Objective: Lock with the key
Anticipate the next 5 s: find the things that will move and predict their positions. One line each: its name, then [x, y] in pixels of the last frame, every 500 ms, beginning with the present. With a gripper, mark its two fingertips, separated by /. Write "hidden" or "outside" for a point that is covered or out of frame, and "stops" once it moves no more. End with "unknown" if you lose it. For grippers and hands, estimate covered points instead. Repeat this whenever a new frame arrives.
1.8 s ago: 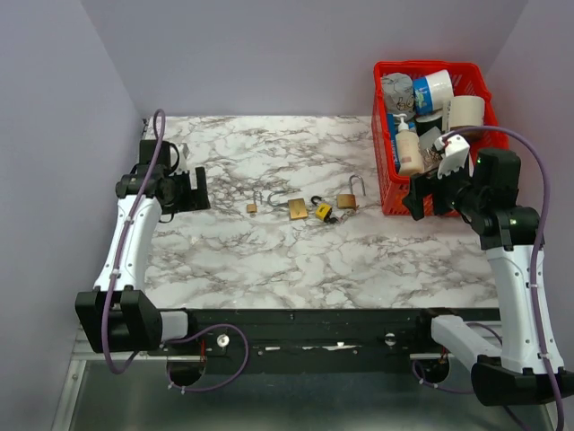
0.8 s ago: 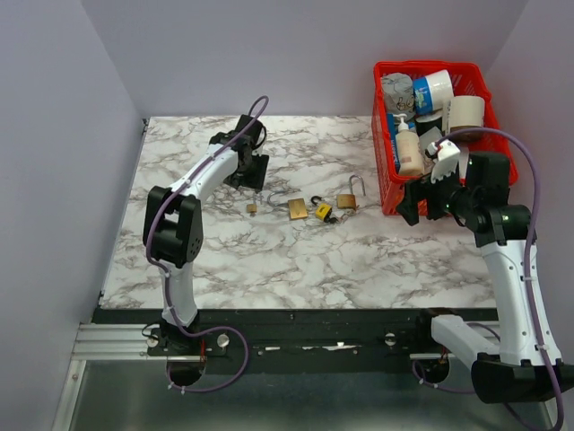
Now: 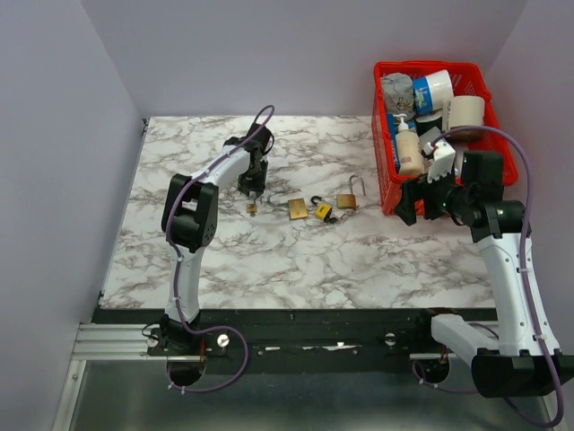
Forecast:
small brass padlock: [253, 204] [252, 204] [254, 200] [264, 183] [261, 171] [252, 168] [251, 167] [250, 167] [249, 167] [249, 167] [255, 175]
small silver key: [252, 215] [251, 215] [252, 212] [263, 197] [264, 185] [259, 182] hidden hidden hidden hidden hidden
robot's left gripper: [250, 195]/[257, 196] [253, 197]/[257, 198] [256, 197]/[256, 197] [265, 171]/[265, 171] [254, 158]/[254, 158] [247, 159]/[247, 159] [247, 162]/[247, 162] [247, 163]/[247, 163] [245, 162]/[245, 162] [244, 162]/[244, 162] [242, 171]/[247, 160]
robot's right gripper: [396, 208]/[424, 197] [395, 208]/[423, 197] [390, 199]/[415, 186] [360, 179]/[381, 165] [290, 179]/[312, 159] [255, 187]/[273, 166] [248, 188]/[264, 173] [246, 182]/[257, 171] [248, 187]/[257, 177] [251, 185]/[256, 180] [253, 185]/[255, 182]

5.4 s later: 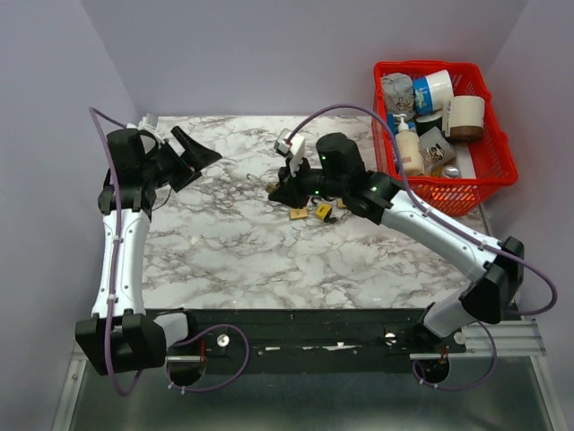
small brass padlock: [265, 185] [287, 219] [291, 224] [294, 227] [297, 228] [300, 230] [298, 222] [291, 186] [274, 159] [261, 166] [257, 166]
robot's left gripper: [204, 171]/[221, 155] [237, 198]/[247, 227] [276, 219]/[277, 231] [285, 228]/[285, 228] [290, 231]/[290, 231] [295, 232]/[295, 232] [290, 228]/[290, 228] [243, 170]/[257, 180] [241, 161]/[250, 150] [252, 169]/[258, 159] [260, 169]/[263, 163]
robot's right gripper: [270, 195]/[272, 191] [294, 226]/[295, 221] [298, 233]/[298, 229] [299, 234]/[298, 229] [302, 236]/[302, 231] [302, 236]/[303, 232] [300, 233]/[300, 229] [297, 197]/[298, 193] [275, 168]/[277, 165] [259, 173]/[262, 170] [256, 174]/[259, 171]

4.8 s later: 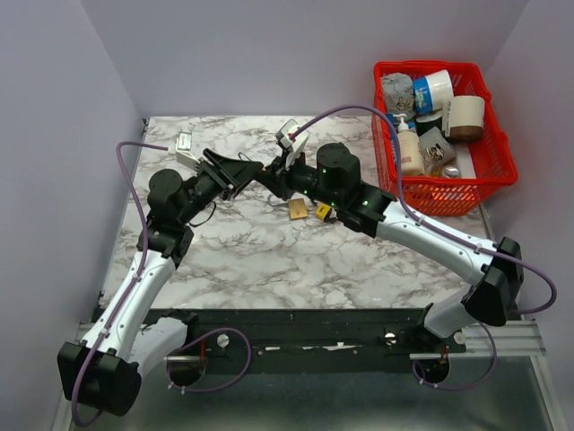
small brass padlock: [257, 166] [257, 167] [256, 174] [256, 178] [256, 180] [256, 182] [229, 176] [197, 202] [170, 225] stops
small silver key: hidden hidden [268, 183] [268, 187] [268, 189] [267, 191] [268, 200] [247, 197] [229, 195] stops
robot's left gripper: [258, 169]/[262, 162] [260, 168]/[262, 164] [257, 173]/[260, 170] [258, 178]/[261, 174] [258, 178]/[261, 174] [256, 181]/[259, 177] [228, 166]/[233, 162] [175, 206]/[183, 205] [168, 224]/[175, 224] [165, 229]/[176, 228] [170, 190]/[185, 184]
robot's right gripper: [256, 174]/[259, 171] [258, 176]/[261, 173] [269, 196]/[279, 181] [267, 192]/[273, 182] [267, 190]/[267, 188] [269, 192]/[269, 192] [273, 202]/[273, 202] [257, 190]/[257, 190] [230, 196]/[230, 196] [222, 203]/[222, 203] [232, 199]/[232, 199]

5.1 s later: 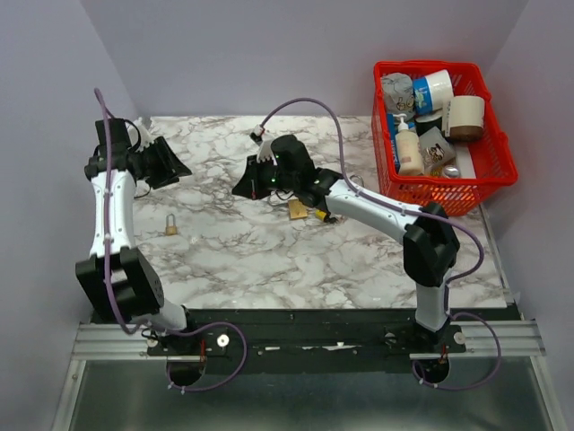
small silver key: [231, 192] [231, 181] [232, 181] [234, 181] [232, 184] [214, 214] [197, 226] [184, 231] stops
robot's left gripper: [180, 178]/[191, 172] [223, 177]/[228, 168] [229, 175]/[233, 169] [233, 180]/[236, 175] [234, 180]/[234, 180] [214, 208]/[214, 208] [196, 227]/[196, 227] [185, 228]/[185, 228] [176, 228]/[185, 227] [181, 188]/[199, 185] [190, 164]/[216, 164]
robot's right gripper: [234, 192]/[234, 192] [234, 185]/[234, 185] [235, 185]/[235, 185] [236, 185]/[236, 185] [233, 187]/[237, 185] [245, 203]/[265, 194] [254, 203]/[274, 194] [257, 208]/[277, 199] [257, 208]/[277, 199] [269, 200]/[287, 189] [293, 216]/[301, 193]

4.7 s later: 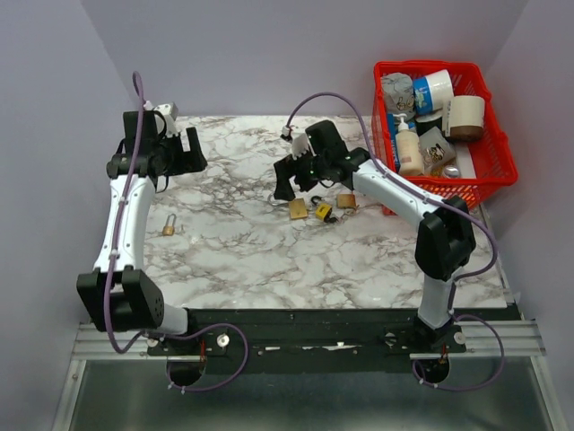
large brass padlock: [292, 207] [292, 207] [292, 207] [292, 207] [292, 207] [292, 207] [291, 212] [290, 216] [287, 220] [283, 226] [280, 229]
robot's left gripper: [177, 166]/[205, 162] [197, 167]/[221, 167] [201, 170]/[223, 169] [202, 173]/[222, 171] [194, 171]/[214, 166] [183, 168]/[202, 161] [195, 194]/[212, 185] [198, 185]/[218, 201] [234, 215]/[239, 244] [258, 211]/[260, 234] [263, 216]/[264, 225]
robot's right gripper: [275, 197]/[294, 183] [297, 219]/[298, 194] [301, 222]/[296, 199] [297, 218]/[291, 195] [302, 222]/[296, 200] [300, 221]/[296, 204] [302, 230]/[297, 213] [300, 231]/[295, 214] [297, 232]/[291, 215] [291, 238]/[285, 221] [291, 240]/[284, 223]

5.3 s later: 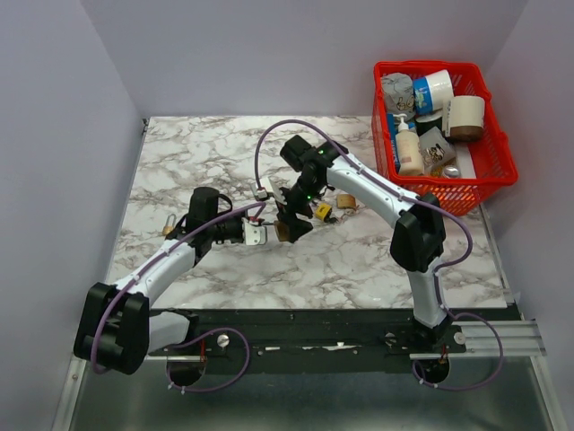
large brass padlock: [279, 229] [274, 226] [279, 219] [282, 217] [282, 218] [283, 217] [287, 218] [292, 223] [277, 212] [269, 178] [255, 160]
robot's left gripper: [265, 223]/[265, 223] [260, 229]/[260, 229] [265, 221]/[265, 221] [270, 221]/[270, 221] [272, 223]/[272, 223] [275, 220]/[275, 220] [282, 221]/[282, 221] [290, 225]/[290, 225] [266, 201]/[270, 208] [230, 164]/[249, 158] [242, 174]/[252, 157]
robot's right gripper: [289, 240]/[283, 223] [295, 237]/[288, 211] [298, 231]/[291, 201] [290, 228]/[287, 219] [289, 226]/[287, 220] [289, 224]/[288, 219] [291, 226]/[290, 220] [295, 230]/[295, 225] [282, 218]/[282, 213] [275, 179]/[278, 175] [251, 172]/[255, 168]

